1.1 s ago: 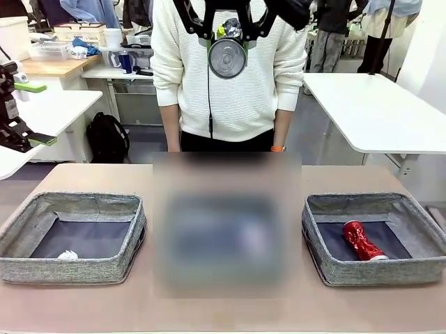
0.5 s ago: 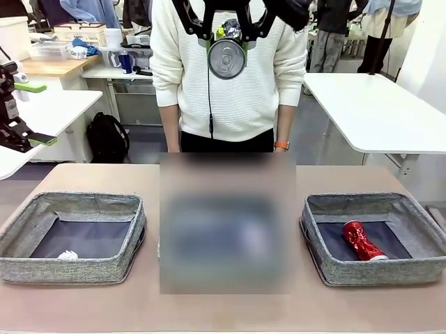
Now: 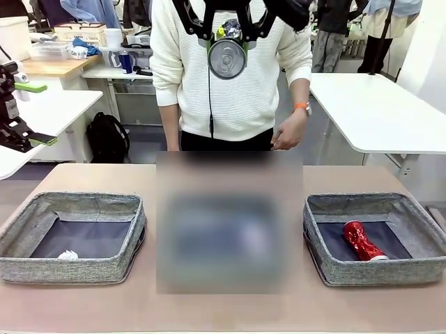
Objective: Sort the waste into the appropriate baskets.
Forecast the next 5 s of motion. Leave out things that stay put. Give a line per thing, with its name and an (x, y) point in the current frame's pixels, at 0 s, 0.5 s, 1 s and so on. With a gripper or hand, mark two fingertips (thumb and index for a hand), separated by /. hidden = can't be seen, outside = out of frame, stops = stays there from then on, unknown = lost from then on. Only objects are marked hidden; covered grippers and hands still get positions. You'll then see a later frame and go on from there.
black and green crushed can: (228, 49) (228, 49) (237, 58) (280, 104) (323, 151) (357, 192) (353, 211) (349, 230) (346, 246) stops
hand on the right: (272, 142)/(272, 149) (296, 149)/(316, 158) (315, 154)/(350, 165) (316, 154)/(350, 165) (318, 154)/(350, 164) (318, 154)/(350, 164) (318, 154)/(350, 164) (317, 155)/(350, 165) (313, 153)/(341, 163) (293, 147)/(303, 156) (275, 159)/(283, 168)
robot's right gripper: (242, 62)/(214, 59) (242, 62)/(214, 59) (242, 62)/(214, 59) (262, 63)/(236, 61) (352, 143)/(329, 142) (369, 199)/(350, 198) (371, 213)/(351, 210) (374, 213)/(348, 208) (383, 211)/(342, 204) (358, 196)/(324, 175) (335, 143)/(326, 93)

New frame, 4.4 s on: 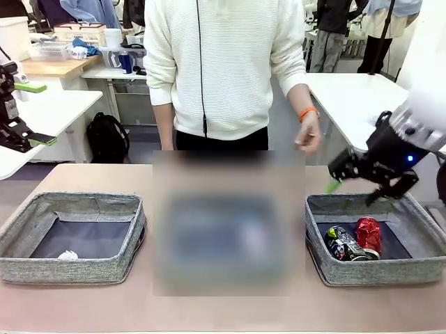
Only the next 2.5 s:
hand on the left: outside outside (167, 171)/(162, 182) (170, 171)/(165, 182) (175, 172)/(170, 182) (180, 172)/(174, 182)
hand on the right: (297, 144)/(307, 154) (279, 157)/(287, 166) (261, 169)/(267, 178) (256, 174)/(261, 183) (259, 173)/(264, 183) (262, 172)/(266, 182)
robot's right gripper: (368, 205)/(331, 190) (336, 147)/(323, 101) (361, 159)/(353, 112) (356, 162)/(347, 114) stops

